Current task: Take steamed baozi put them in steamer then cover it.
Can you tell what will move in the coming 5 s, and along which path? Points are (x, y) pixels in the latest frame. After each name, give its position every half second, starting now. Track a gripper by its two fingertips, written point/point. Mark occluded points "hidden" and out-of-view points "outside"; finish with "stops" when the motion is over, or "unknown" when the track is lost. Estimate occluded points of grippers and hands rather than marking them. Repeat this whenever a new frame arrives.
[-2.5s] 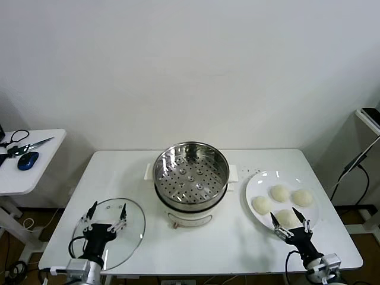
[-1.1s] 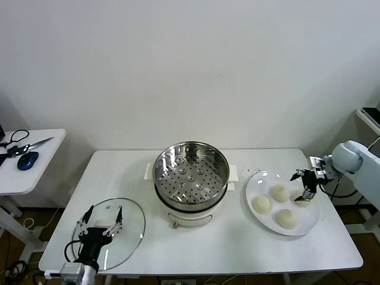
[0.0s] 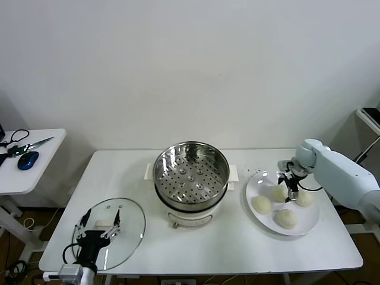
white baozi: (280, 193) (280, 191) (274, 172) (248, 138) (205, 140) (197, 155) (193, 163) stops
robot's right gripper: (280, 186)/(286, 204) (279, 186)/(284, 201) (268, 158)/(277, 172) (231, 133)/(247, 142) (192, 144)/(210, 148) (187, 159)/(204, 161) (184, 161)/(205, 164) (194, 145)/(215, 152) (238, 142)/(251, 162) (263, 178)/(270, 198) (265, 195)/(271, 215)

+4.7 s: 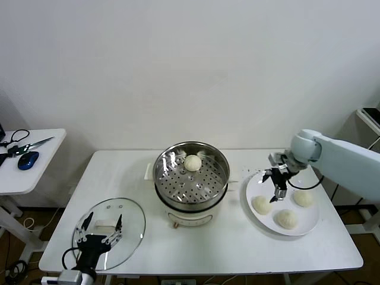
white baozi: (262, 205) (262, 205) (262, 205) (263, 202) (256, 182) (233, 143) (192, 154) (180, 169) (176, 180) stops
robot's left gripper: (93, 212)/(121, 214) (95, 213)/(122, 215) (94, 214)/(121, 216) (94, 214)/(121, 216) (95, 215)/(123, 217) (100, 209)/(128, 212) stops
robot's right gripper: (266, 188)/(272, 208) (264, 195)/(269, 215) (261, 197)/(266, 216) (263, 197)/(266, 213) (260, 169)/(264, 185) (226, 134)/(229, 151) (184, 150)/(188, 166) (176, 170)/(180, 187) (176, 169)/(181, 189) (207, 152)/(214, 172) (257, 175)/(266, 197)

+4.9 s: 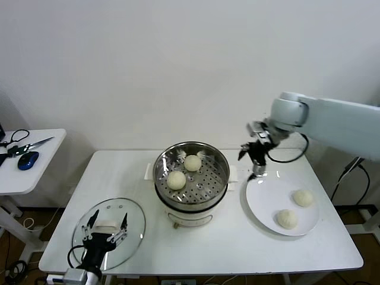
white baozi: (287, 219) (287, 219) (287, 219) (286, 219) (278, 199) (264, 166) (226, 153) (198, 182) (194, 192) stops
robot's left gripper: (99, 210)/(126, 212) (97, 211)/(125, 214) (98, 213)/(126, 215) (98, 213)/(126, 216) (97, 214)/(125, 216) (97, 215)/(125, 218) (96, 216)/(124, 218) (96, 215)/(124, 217) (96, 217)/(123, 218) (96, 218)/(123, 219) (96, 214)/(123, 216)
robot's right gripper: (248, 167)/(257, 189) (278, 199)/(288, 221) (283, 207)/(292, 229) (285, 211)/(293, 229) (282, 204)/(291, 221) (259, 159)/(274, 172) (213, 153)/(232, 159) (189, 184)/(208, 185) (184, 195)/(206, 194) (183, 184)/(206, 185) (209, 147)/(226, 163)

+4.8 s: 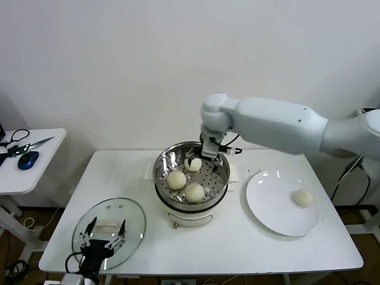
white baozi: (303, 198) (303, 198) (303, 198) (303, 198) (303, 198) (303, 198) (299, 188) (270, 161) (235, 144) (212, 159) (208, 174)
robot's left gripper: (97, 217)/(124, 219) (97, 212)/(125, 214) (99, 212)/(127, 215) (98, 215)/(126, 217) (100, 214)/(127, 216) (99, 215)/(127, 217) (100, 214)/(128, 216) (105, 213)/(132, 216) (112, 211)/(138, 214) stops
robot's right gripper: (193, 163)/(215, 171) (250, 147)/(260, 167) (292, 177)/(299, 197) (307, 188)/(314, 208) (303, 190)/(310, 209) (303, 192)/(309, 209) (300, 185)/(304, 201) (271, 148)/(274, 163) (235, 138)/(238, 154) (212, 154)/(215, 170) (208, 169)/(212, 185)

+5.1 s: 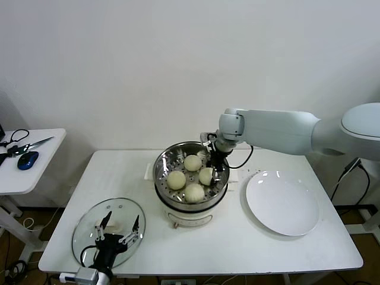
robot's left gripper: (112, 211)/(138, 215) (112, 211)/(138, 215) (111, 210)/(137, 214) (106, 206)/(133, 210) (98, 198)/(126, 204) (104, 195)/(118, 211) (106, 212)/(113, 229) (105, 210)/(109, 226) (105, 203)/(108, 217) (107, 206)/(109, 212) (108, 207)/(108, 208)
robot's right gripper: (209, 169)/(213, 186) (209, 165)/(214, 184) (212, 143)/(214, 163) (223, 123)/(216, 144) (249, 126)/(234, 141) (276, 148)/(257, 158) (294, 165)/(273, 171) (299, 173)/(277, 179) (299, 177)/(278, 183) (297, 180)/(276, 186) (299, 181)/(278, 187)

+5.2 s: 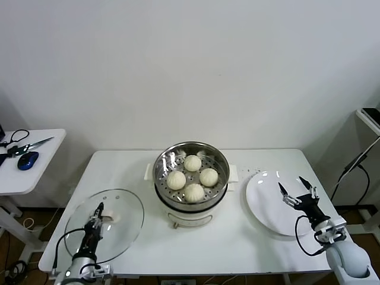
glass lid with white handle: (104, 226) (98, 203) (114, 182) (145, 170) (179, 170) (190, 170) stops
robot's left gripper: (104, 203)/(105, 204) (93, 179)/(94, 180) (110, 157)/(111, 158) (141, 144)/(141, 146) (173, 145)/(174, 147) (186, 145)/(186, 146) (189, 147)/(189, 149) (190, 148)/(190, 150) (188, 149)/(188, 151) (188, 149)/(188, 155) (181, 147)/(184, 164)
robot's right gripper: (300, 181)/(279, 186) (298, 178)/(278, 185) (294, 177)/(274, 183) (298, 179)/(278, 185) (304, 181)/(283, 187) (306, 182)/(285, 188) stops

